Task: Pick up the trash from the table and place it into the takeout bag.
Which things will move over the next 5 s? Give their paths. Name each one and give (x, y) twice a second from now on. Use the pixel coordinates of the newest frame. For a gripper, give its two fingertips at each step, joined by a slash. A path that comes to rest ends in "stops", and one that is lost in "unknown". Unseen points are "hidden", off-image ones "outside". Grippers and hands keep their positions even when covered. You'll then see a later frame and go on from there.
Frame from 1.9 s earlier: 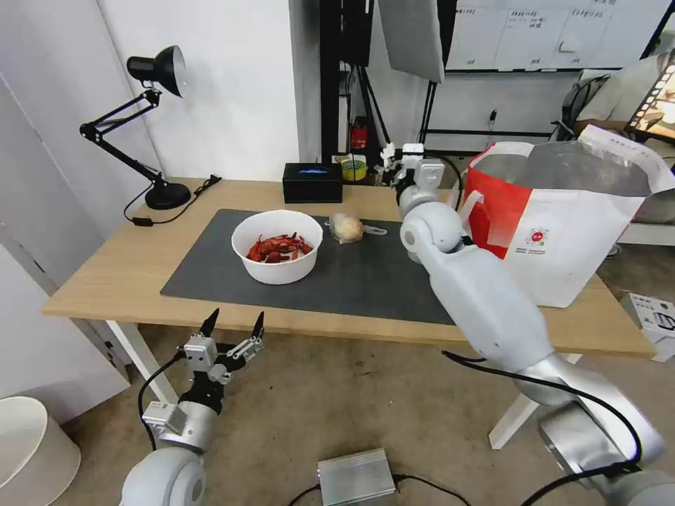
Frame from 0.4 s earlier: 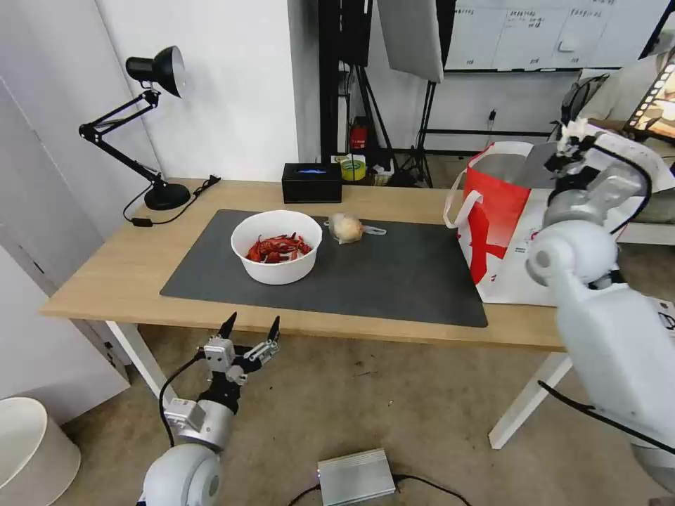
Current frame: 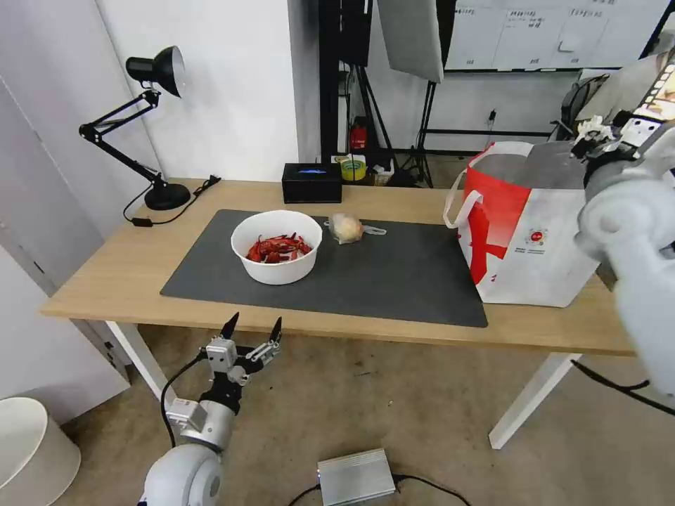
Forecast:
crumpled white tissue: (593, 134) (584, 151) (578, 163) (553, 167) (575, 167) (560, 157) (548, 164) (526, 183) hidden hidden hidden
robot's right gripper: (595, 132)/(595, 132) (589, 150)/(588, 150) (604, 158)/(576, 146) (623, 164)/(572, 141) (613, 179)/(580, 140) (583, 173)/(574, 121) (602, 155)/(561, 123) (580, 152)/(578, 96) (578, 152)/(549, 111) (554, 150)/(506, 139) (539, 180)/(487, 178)

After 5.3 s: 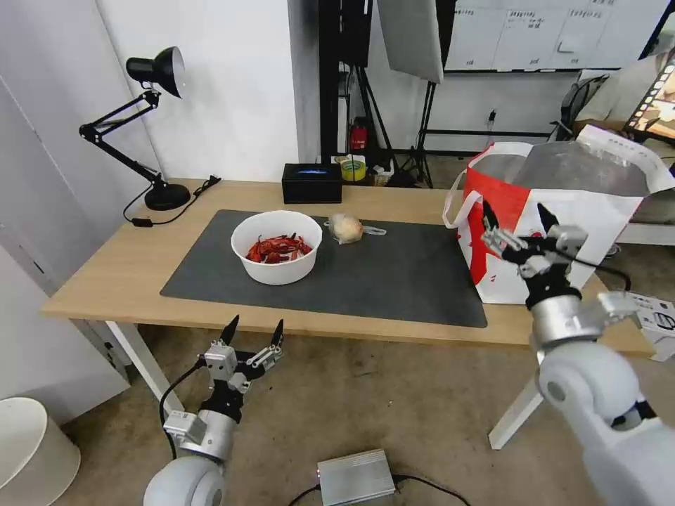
robot's left gripper: (237, 319)/(282, 322) (234, 317)/(279, 320) (232, 314)/(278, 317) (232, 312)/(277, 315) (230, 314)/(275, 316) (231, 315)/(275, 317) (230, 317)/(275, 320) (223, 317)/(269, 319) stops
robot's right gripper: (538, 208)/(485, 207) (543, 252)/(488, 248) (528, 283)/(472, 280) (498, 301)/(446, 299) (483, 303)/(433, 303) (480, 300)/(430, 300) (465, 266)/(417, 268) (443, 217)/(399, 220) (413, 182)/(372, 188) (391, 185)/(355, 194) (387, 196)/(352, 205)

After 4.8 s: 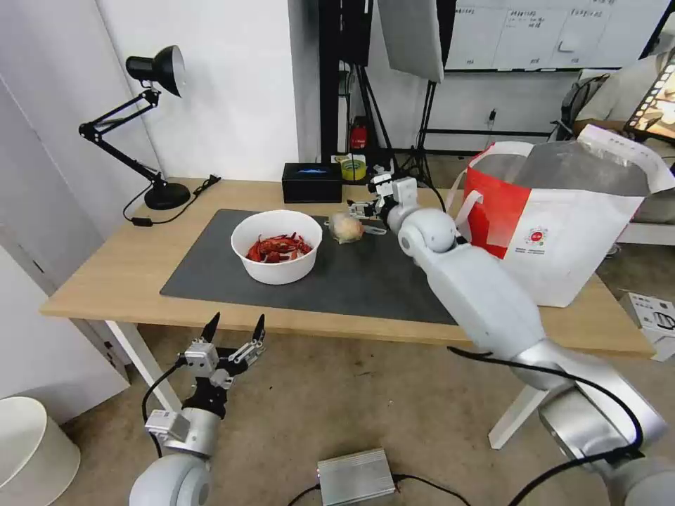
bun in clear plastic bag: (347, 228) (347, 228) (347, 228) (347, 228) (345, 227) (345, 226) (346, 224) (351, 211) (359, 191) (389, 174) (434, 160)
robot's left gripper: (218, 316)/(263, 317) (222, 317)/(267, 319) (220, 318)/(266, 320) (220, 321)/(266, 322) (220, 321)/(266, 322) (221, 320)/(267, 322) (222, 322)/(267, 323) (223, 322)/(269, 323) (224, 321)/(270, 323) (225, 322)/(270, 324) (231, 326)/(275, 328)
robot's right gripper: (385, 192)/(349, 202) (381, 194)/(347, 203) (378, 205)/(345, 216) (368, 216)/(337, 227) (363, 222)/(332, 233) (365, 226)/(337, 236) (353, 230)/(342, 234) (352, 228)/(351, 228) (361, 203)/(360, 204) (370, 191)/(368, 191) (426, 177)/(424, 177)

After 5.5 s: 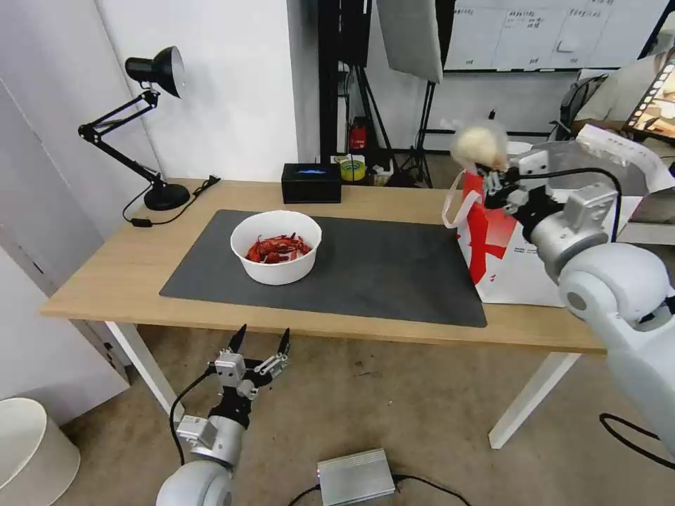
bun in clear plastic bag: (478, 147) (550, 123) (598, 115) (599, 136) (589, 155) hidden hidden hidden hidden hidden hidden
robot's left gripper: (244, 327)/(288, 331) (244, 329)/(288, 332) (245, 328)/(289, 331) (241, 326)/(286, 330) (241, 328)/(286, 331) (240, 327)/(285, 330) (240, 327)/(286, 331) (239, 326)/(285, 329) (231, 323)/(277, 326) (224, 318)/(270, 320) (222, 317)/(268, 319)
robot's right gripper: (478, 160)/(476, 160) (550, 116)/(548, 117) (598, 136)/(596, 136) (599, 145)/(598, 145) (593, 168)/(575, 166) (612, 171)/(562, 164) (618, 137)/(555, 137) (580, 129)/(520, 132) (540, 182)/(484, 186) (534, 236)/(478, 238) (513, 297)/(460, 298)

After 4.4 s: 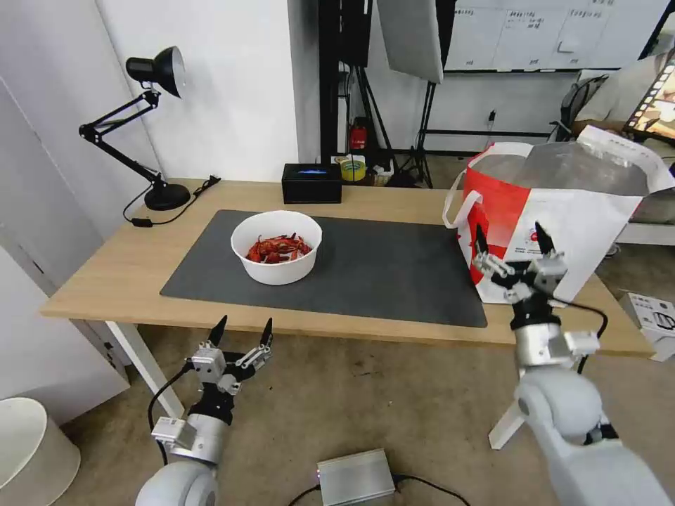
robot's left gripper: (225, 319)/(271, 321) (222, 317)/(268, 319) (218, 315)/(265, 317) (213, 309)/(260, 311) (204, 295)/(251, 297) (209, 281)/(254, 283) (220, 253)/(258, 246) (219, 257)/(252, 242) (228, 258)/(261, 243) (234, 256)/(262, 243) (246, 254)/(257, 249)
robot's right gripper: (536, 225)/(479, 227) (521, 286)/(467, 287) (498, 319)/(447, 320) (496, 307)/(443, 309) (484, 307)/(433, 311) stops

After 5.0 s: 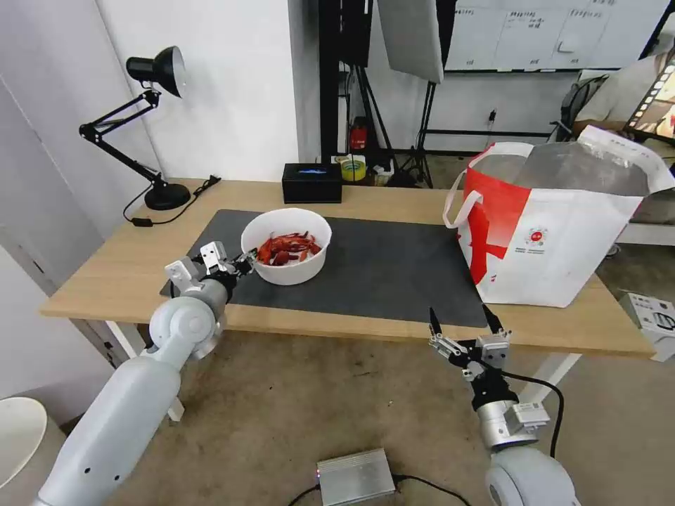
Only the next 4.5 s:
white bowl of crayfish shells: (286, 246) (295, 246) (305, 247) (318, 238) (332, 222) (371, 193) (406, 166) (436, 144) (476, 129) (515, 114)
robot's left gripper: (246, 254)/(257, 249) (251, 252)/(251, 252) (259, 245)/(259, 245) (277, 231)/(277, 231) (288, 210)/(288, 210) (328, 172)/(328, 172) (354, 150)/(354, 149) (387, 117)/(387, 117) (424, 93)/(424, 93) (465, 82)/(465, 82)

